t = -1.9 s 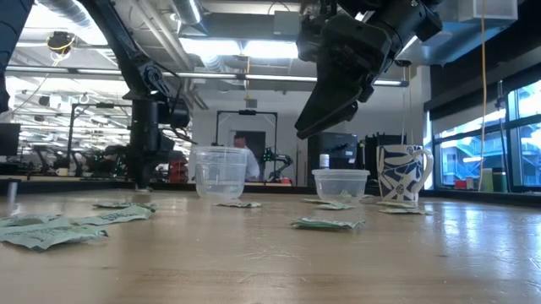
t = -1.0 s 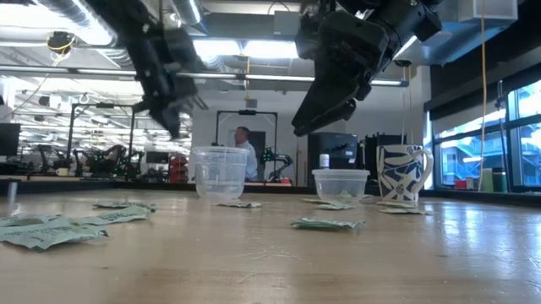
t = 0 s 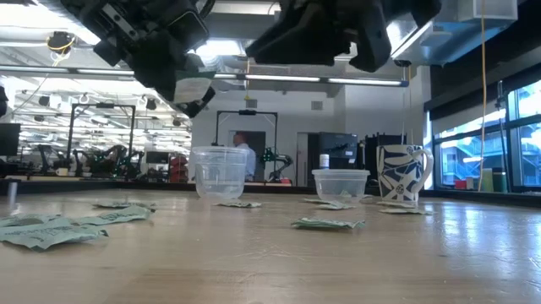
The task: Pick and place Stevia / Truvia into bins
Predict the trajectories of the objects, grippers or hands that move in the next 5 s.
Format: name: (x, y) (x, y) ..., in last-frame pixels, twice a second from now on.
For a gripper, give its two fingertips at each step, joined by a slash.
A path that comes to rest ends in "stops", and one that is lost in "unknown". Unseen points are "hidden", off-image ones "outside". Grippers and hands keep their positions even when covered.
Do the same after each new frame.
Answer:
white sweetener packet: (193, 89) (211, 79) (211, 79) (212, 79) (221, 80) (262, 84) (302, 87) (335, 98) (339, 137) (341, 172) (340, 188)
robot's left gripper: (194, 88)/(194, 88) (213, 78)/(213, 78) (214, 78)/(214, 78) (217, 76)/(217, 76) (220, 80)/(220, 78) (229, 89)/(225, 78) (234, 101)/(230, 93) (232, 99)/(226, 92) (224, 101)/(217, 93) (219, 97)/(211, 88) (213, 92)/(203, 82)
robot's right gripper: (256, 59)/(248, 53) (235, 66)/(227, 51) (211, 86)/(202, 70) (209, 83)/(206, 74) (209, 81)/(209, 80) (213, 81)/(213, 80) (261, 55)/(260, 55) (319, 104)/(319, 103) (325, 154)/(325, 154) (328, 173)/(328, 172) (327, 172)/(330, 169)

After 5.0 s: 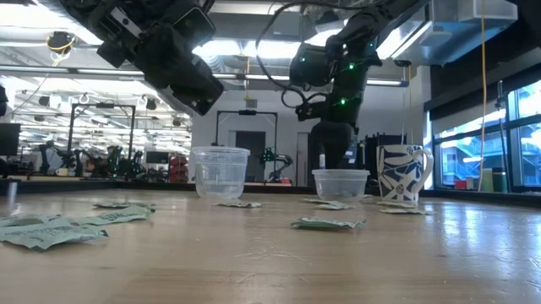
green sweetener packet: (124, 205) (124, 205) (124, 205) (124, 205) (126, 205) (149, 184) (180, 148) (224, 135) (219, 149) (220, 168) (221, 188)
robot's left gripper: (213, 92)/(203, 82) (209, 89)/(197, 81) (223, 114)/(216, 110) (145, 170)/(135, 168) (130, 194)/(119, 194) (123, 207)/(119, 207) (182, 142)/(182, 142) (218, 131)/(218, 131) (213, 144)/(213, 144) (215, 142)/(215, 143) (231, 143)/(227, 142)
robot's right gripper: (327, 172)/(330, 169) (334, 125)/(337, 125) (351, 92)/(351, 97) (353, 96)/(353, 102) (351, 92)/(350, 99) stops

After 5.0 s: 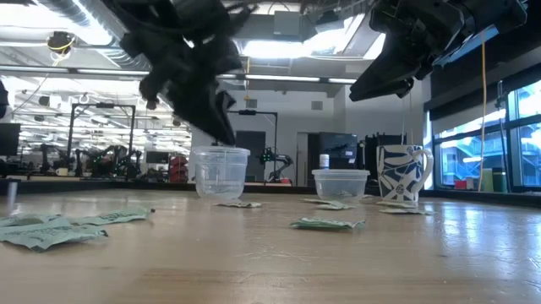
green sweetener packet: (238, 204) (238, 204) (238, 204) (239, 204) (245, 205) (238, 182) (232, 158) (225, 161) (220, 186) stops
robot's left gripper: (231, 143)/(227, 142) (228, 191)/(224, 192) (226, 193)/(223, 194) (226, 193)/(223, 194) (223, 209)/(221, 209) (221, 175)/(221, 175) (224, 118)/(224, 118) (214, 148)/(214, 149) (216, 137)/(217, 138) (197, 96)/(190, 92) (152, 167)/(139, 165)

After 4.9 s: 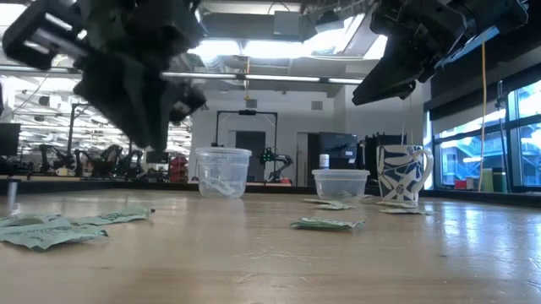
green sweetener packet: (113, 216) (113, 212) (103, 206) (195, 135) (229, 120) (223, 155) (222, 187) stops
green sweetener packet: (28, 220) (28, 220) (28, 220) (28, 220) (28, 220) (28, 220) (28, 220) (28, 220) (28, 220) (28, 220) (63, 198)
robot's left gripper: (159, 147)/(146, 144) (145, 211)/(132, 210) (131, 205)/(130, 205) (200, 118)/(200, 118) (221, 110)/(221, 110) (217, 140)/(217, 140) (227, 118)/(226, 119) (124, 130)/(113, 126) (66, 172)/(47, 169) (59, 223)/(35, 224) (66, 191)/(65, 191)

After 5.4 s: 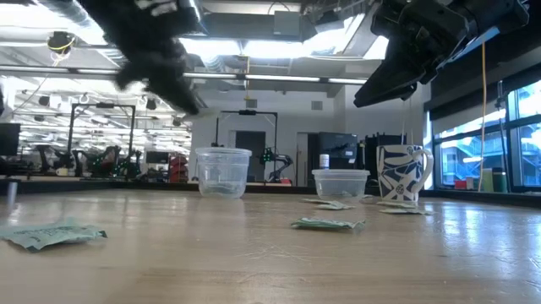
green sweetener packet: (201, 115) (217, 131) (219, 175) (220, 185) stops
green sweetener packet: (50, 234) (50, 234) (50, 234) (50, 234) (50, 234) (50, 234) (50, 234) (61, 225) (115, 180) (170, 136) (208, 128)
robot's left gripper: (195, 110)/(195, 110) (212, 126)/(212, 126) (211, 147)/(212, 148) (219, 119)/(219, 122) (172, 59)/(160, 52) (106, 164)/(84, 160) (91, 200)/(65, 197) (73, 232)/(51, 231) (49, 221)/(48, 221) (96, 132)/(96, 132) (218, 85)/(218, 85)

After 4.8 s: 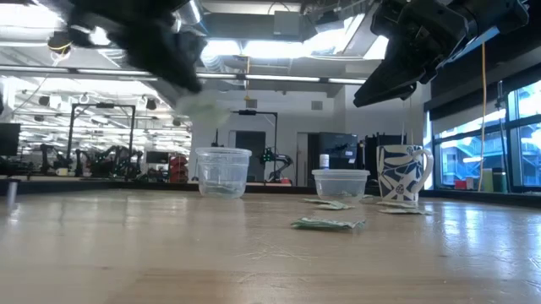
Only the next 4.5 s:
green sweetener packet: (203, 109) (215, 156) (222, 184) stops
green sweetener packet: (396, 204) (396, 204) (396, 204) (396, 204) (396, 204) (396, 204) (397, 204) (397, 203) (330, 140) (289, 63)
robot's left gripper: (196, 90)/(196, 90) (220, 108)/(220, 108) (219, 141)/(219, 142) (225, 98)/(225, 100) (206, 54)/(206, 51) (201, 60)/(200, 56) (201, 60)/(200, 57) (200, 58)/(198, 55) (212, 66)/(205, 69) (258, 64)/(251, 65)
robot's right gripper: (355, 99)/(354, 104) (355, 99)/(354, 104) (355, 99)/(354, 104) (360, 99)/(358, 105) (386, 144)/(387, 146) (391, 185)/(393, 184) (399, 209)/(402, 207) (400, 207)/(400, 207) (319, 136)/(319, 136) (291, 64)/(291, 65)

